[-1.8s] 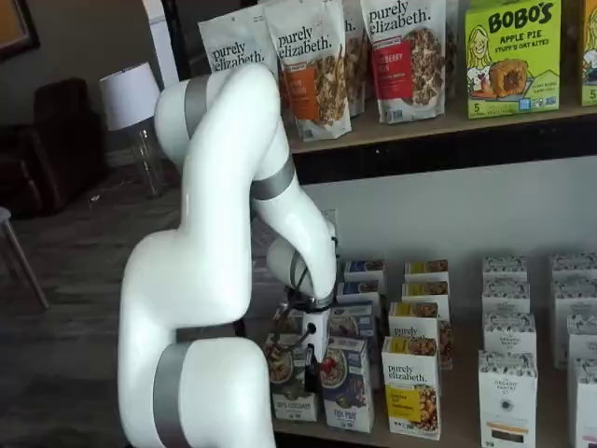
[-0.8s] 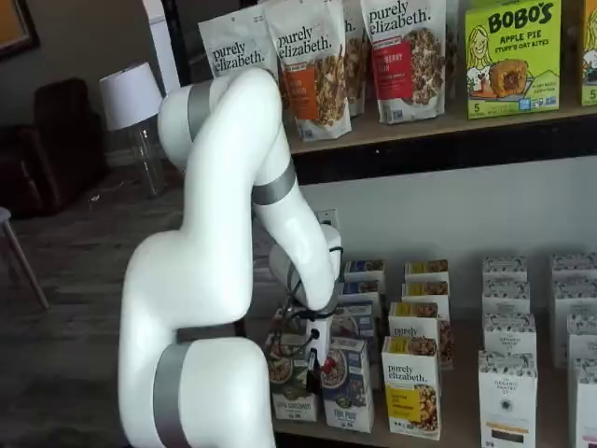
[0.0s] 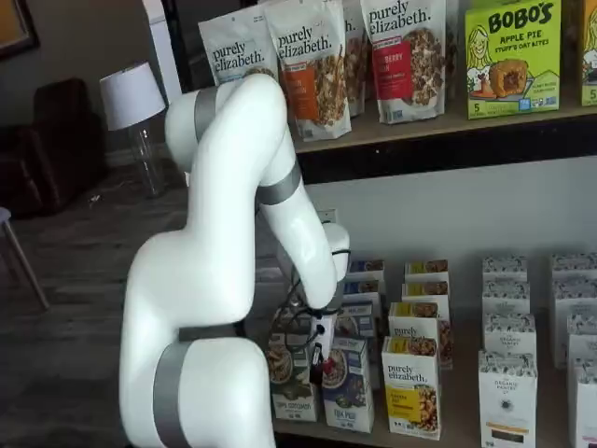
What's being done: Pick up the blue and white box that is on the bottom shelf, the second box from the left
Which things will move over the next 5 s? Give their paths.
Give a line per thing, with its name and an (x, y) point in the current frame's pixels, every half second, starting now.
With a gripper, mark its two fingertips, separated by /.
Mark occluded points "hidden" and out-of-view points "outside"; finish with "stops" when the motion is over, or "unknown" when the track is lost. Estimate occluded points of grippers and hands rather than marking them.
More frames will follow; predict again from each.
gripper: (316, 381)/(324, 349) (318, 378)/(326, 346) (318, 371)/(326, 339) (322, 363)/(330, 332) (326, 360)/(334, 329) (329, 360)/(336, 330) (331, 362)/(339, 331) (332, 361)/(339, 330) (334, 358)/(340, 328) (336, 362)/(342, 332) (337, 367)/(343, 338)

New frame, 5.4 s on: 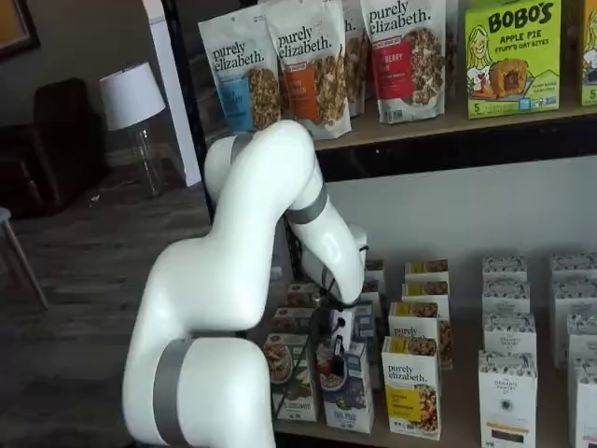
blue and white Flax Plus box: (345, 386) (345, 387) (345, 387) (345, 387) (345, 388) (344, 388) (345, 389) (345, 389) (343, 390) (340, 392) (334, 392)
gripper: (337, 371)/(343, 342) (337, 373)/(343, 344) (336, 374)/(341, 347) (336, 374)/(342, 348) (336, 373)/(341, 351) (337, 372)/(342, 350) (338, 370)/(342, 353) (339, 370)/(342, 355) (338, 368)/(341, 353) (334, 369)/(337, 354) (327, 370)/(330, 354)

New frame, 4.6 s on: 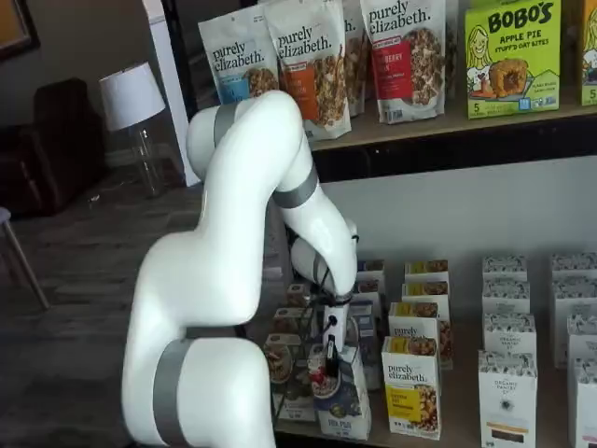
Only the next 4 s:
blue and white Flax Plus box: (340, 392) (333, 392) (327, 389) (320, 387) (315, 384) (311, 376) (306, 360) (301, 344) (298, 335)
gripper: (332, 370)/(336, 355) (325, 370)/(329, 354) (319, 367)/(323, 351) (312, 364)/(317, 348) (305, 361)/(310, 345) (305, 352)/(310, 336) (302, 336)/(307, 320) (294, 316)/(299, 302) (285, 298)/(291, 284)

